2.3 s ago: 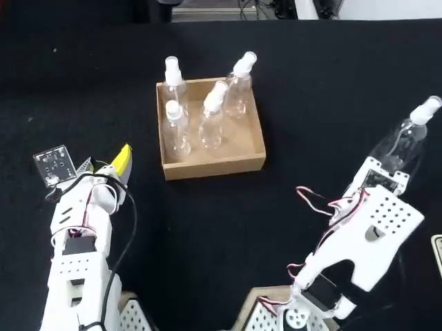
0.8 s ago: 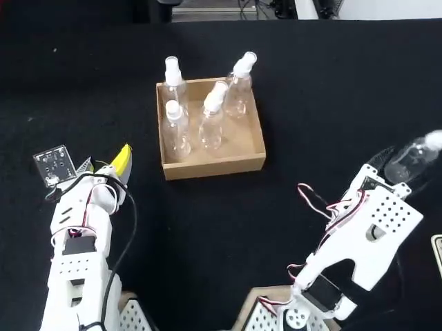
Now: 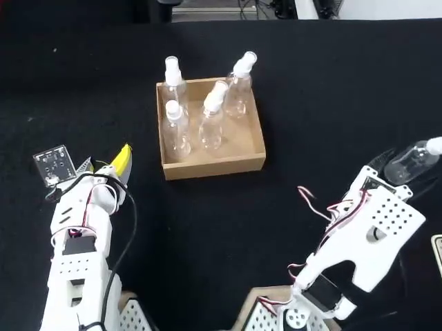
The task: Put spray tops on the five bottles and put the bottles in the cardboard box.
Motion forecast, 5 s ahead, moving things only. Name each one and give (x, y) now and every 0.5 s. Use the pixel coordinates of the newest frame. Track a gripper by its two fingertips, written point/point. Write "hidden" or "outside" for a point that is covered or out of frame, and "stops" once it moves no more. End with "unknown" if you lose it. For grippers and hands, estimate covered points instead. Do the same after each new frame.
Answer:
clear plastic bottle: (410, 163) (410, 162) (411, 160) (410, 158) (409, 154) (408, 151) (359, 133) (297, 111) (275, 114) (262, 122) (253, 128)
white spray top: (438, 145) (437, 144) (437, 144) (435, 139) (431, 132) (428, 125) (376, 103) (311, 78) (288, 80) (276, 89) (266, 98)
right gripper: (396, 148)/(438, 179) (400, 143)/(438, 174) (404, 138)/(439, 169) (405, 133)/(438, 161) (405, 129)/(437, 151) (405, 124)/(435, 141) (351, 109)/(384, 117) (283, 90)/(321, 89) (260, 92)/(297, 90) (248, 100)/(284, 98) (239, 107)/(272, 106)

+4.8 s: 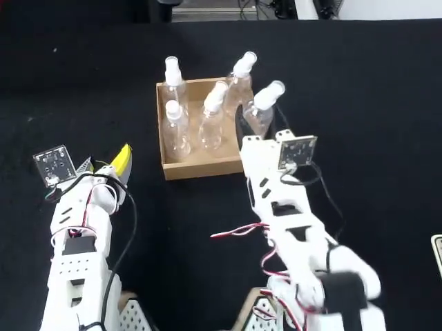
clear plastic bottle: (255, 127) (249, 129) (240, 130) (246, 129) (247, 131) (249, 133) (248, 134) stops
white spray top: (269, 95) (260, 100) (247, 101) (256, 100) (263, 106) (271, 112) (275, 115) (263, 115) (257, 115) (254, 111) (253, 107)
right gripper: (240, 104)/(276, 103) (235, 111)/(266, 109) (224, 114)/(254, 109) (232, 112)/(263, 107) (234, 113)/(271, 110) (237, 113)/(279, 113) (237, 113)/(281, 116) (234, 111)/(268, 113) (234, 110)/(260, 105) stops

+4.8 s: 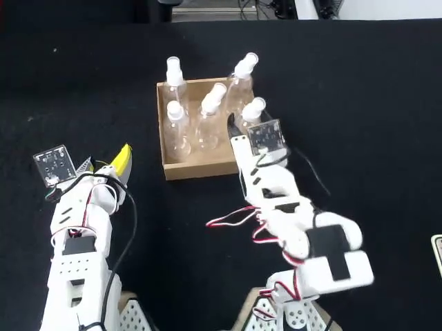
clear plastic bottle: (247, 132) (245, 129) (244, 128) (243, 125) (243, 123) (243, 123) (243, 123) (244, 123) (247, 125) stops
white spray top: (253, 110) (252, 103) (252, 101) (252, 97) (251, 94) (251, 94) (251, 94) (253, 94) (264, 94) (273, 94) (263, 92)
right gripper: (232, 112)/(262, 108) (231, 109)/(259, 104) (231, 108)/(258, 103) (230, 106)/(258, 101) (230, 105)/(258, 99) (230, 105)/(258, 99) (230, 105)/(258, 99) (231, 105)/(260, 99) (234, 107)/(266, 100) (237, 110)/(271, 101) (235, 109)/(264, 100)

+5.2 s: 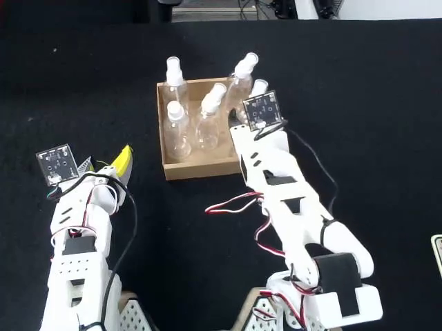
clear plastic bottle: (246, 125) (255, 133) (254, 132) (269, 134) (292, 138) (312, 150) (308, 147) (300, 145) (297, 140) (295, 135) (292, 131)
white spray top: (258, 93) (261, 102) (303, 94) (334, 105) (360, 123) (378, 130) (364, 118) (341, 95) (324, 78) (316, 67) (311, 59)
right gripper: (233, 108)/(260, 99) (250, 96)/(270, 94) (289, 81)/(313, 84) (320, 93)/(344, 97) (348, 113)/(368, 117) (367, 120)/(386, 124) (353, 106)/(373, 110) (329, 83)/(350, 88) (314, 68)/(334, 72) (307, 59)/(326, 62) (302, 51)/(321, 55)

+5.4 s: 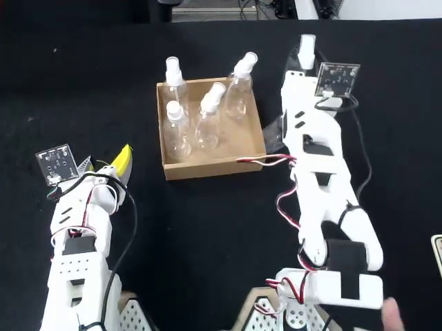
clear plastic bottle: (290, 127) (290, 128) (291, 129) (291, 129) (291, 130) (290, 130) (299, 132) (311, 135) (324, 141) (339, 150) (354, 159)
white spray top: (307, 52) (310, 62) (313, 66) (316, 74) (313, 83) (315, 99) (329, 109) (346, 118) (360, 124) (372, 126) (383, 129)
right gripper: (298, 46)/(317, 49) (301, 50)/(320, 55) (304, 54)/(323, 59) (307, 60)/(326, 64) (305, 68)/(323, 72) (302, 74)/(336, 75) (316, 91)/(351, 88) (333, 111)/(365, 105) (348, 126)/(378, 118) (359, 133)/(389, 124) (371, 140)/(400, 130)

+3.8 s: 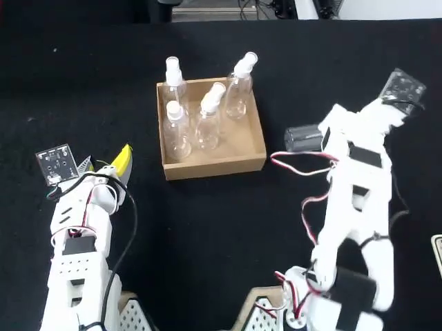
clear plastic bottle: (318, 137) (333, 146) (348, 155) (367, 163) (390, 165) (394, 165) (396, 164) (396, 163) (396, 164) (393, 169) (402, 190)
white spray top: (356, 123) (367, 125) (379, 128) (389, 129) (393, 125) (399, 120) (395, 111) (378, 111) (378, 118) (378, 119) (395, 128)
right gripper: (343, 123)/(374, 115) (355, 130)/(384, 121) (366, 137)/(395, 127) (377, 144)/(405, 133) (380, 147)/(406, 136) (383, 141)/(408, 130) (386, 129)/(410, 117) (378, 121)/(400, 110) (367, 123)/(388, 114) (368, 127)/(388, 120) (386, 140)/(405, 131)

